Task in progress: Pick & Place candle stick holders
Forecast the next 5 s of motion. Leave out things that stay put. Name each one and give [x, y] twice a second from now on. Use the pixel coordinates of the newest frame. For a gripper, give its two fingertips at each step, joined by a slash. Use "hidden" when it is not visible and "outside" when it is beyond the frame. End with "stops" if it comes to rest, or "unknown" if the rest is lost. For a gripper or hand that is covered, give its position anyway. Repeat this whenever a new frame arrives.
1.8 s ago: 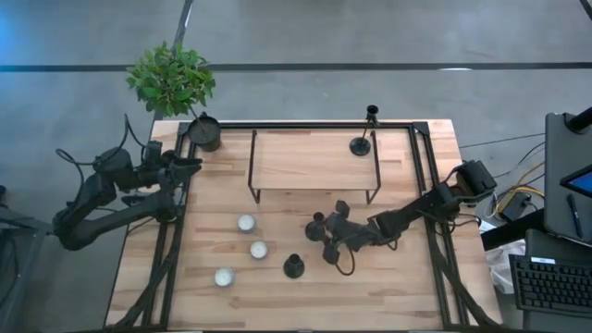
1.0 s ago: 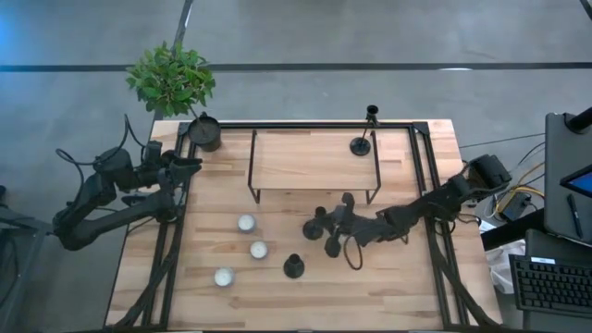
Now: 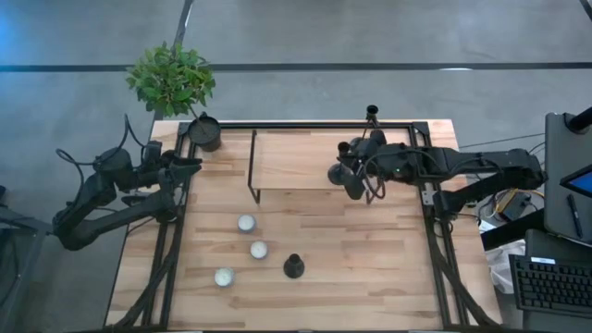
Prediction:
black candlestick holder: [339, 166] [344, 154] stops
robot's right gripper: [339, 157]/[339, 157] [344, 146]/[344, 146] [346, 144]/[346, 144] [345, 142]/[345, 142] [345, 140]/[345, 140] [345, 142]/[345, 142] [345, 142]/[345, 142] [343, 143]/[345, 140] [343, 146]/[346, 141] [351, 146]/[354, 142] [368, 170]/[369, 167]

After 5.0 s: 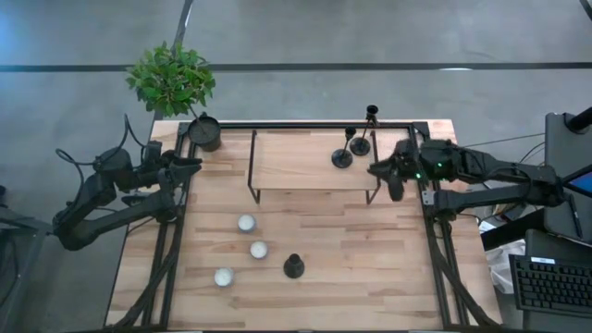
robot's right gripper: [368, 170]/[369, 167] [370, 215]/[369, 214] [369, 224]/[369, 224] [368, 222]/[368, 222] [363, 225]/[363, 225] [328, 254]/[328, 254] [311, 260]/[311, 258] [301, 261]/[301, 254] [298, 267]/[298, 257] [294, 263]/[295, 255] [289, 267]/[289, 265]

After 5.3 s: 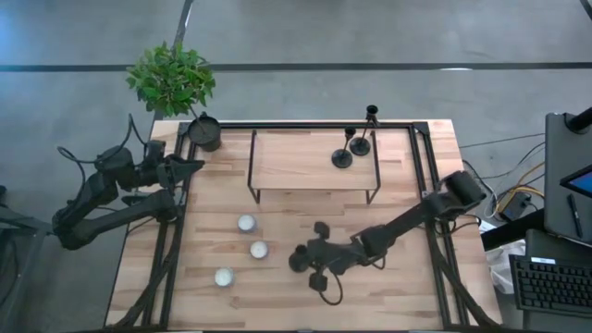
black candlestick holder: [299, 259] [336, 213] [358, 183] [362, 173] [362, 169] stops
robot's right gripper: [294, 255]/[294, 255] [333, 209]/[333, 209] [361, 172]/[361, 172] [361, 165]/[361, 164] [361, 162]/[361, 162] [359, 160]/[359, 160] [357, 160]/[357, 160] [358, 162]/[359, 159] [360, 162]/[365, 157] [368, 166]/[373, 160] [378, 198]/[378, 194]

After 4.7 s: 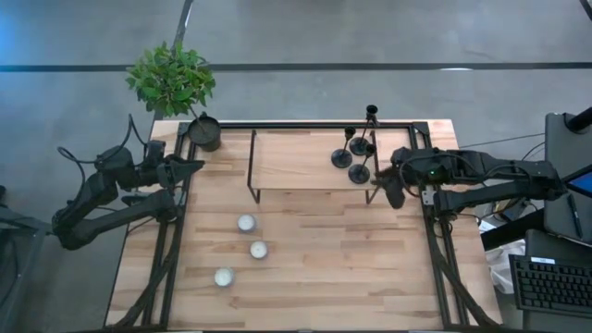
robot's right gripper: [371, 182]/[374, 176] [378, 203]/[377, 200] [376, 212]/[376, 212] [370, 223]/[370, 223] [363, 225]/[363, 225] [360, 218]/[360, 218] [367, 219]/[367, 219] [372, 223]/[372, 223] stops

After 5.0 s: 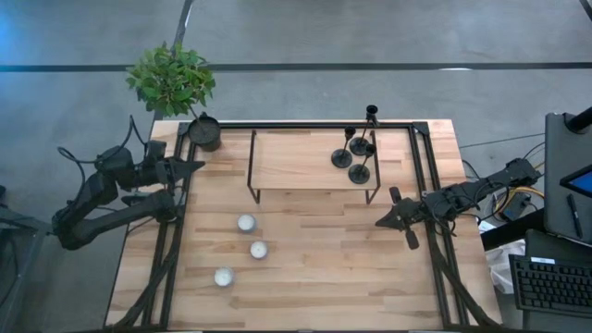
robot's left gripper: [206, 164]/[204, 165] [205, 162]/[204, 163] [205, 159]/[203, 163] [208, 162]/[203, 172] [212, 170]/[208, 184] [206, 172]/[201, 185] [208, 173]/[205, 188] [212, 195]/[210, 207] [224, 201]/[219, 214] [236, 220]/[231, 240] [239, 214]/[238, 234]

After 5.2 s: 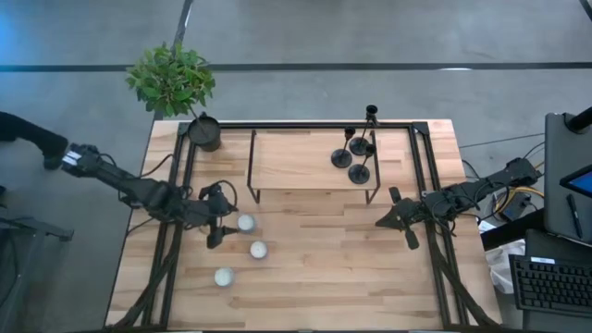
robot's left gripper: [239, 211]/[239, 231] [242, 214]/[244, 235] [248, 214]/[251, 234] [249, 218]/[252, 238] [252, 211]/[255, 232] [249, 207]/[254, 226] [247, 211]/[252, 230] [244, 210]/[249, 230] [249, 212]/[253, 233] stops

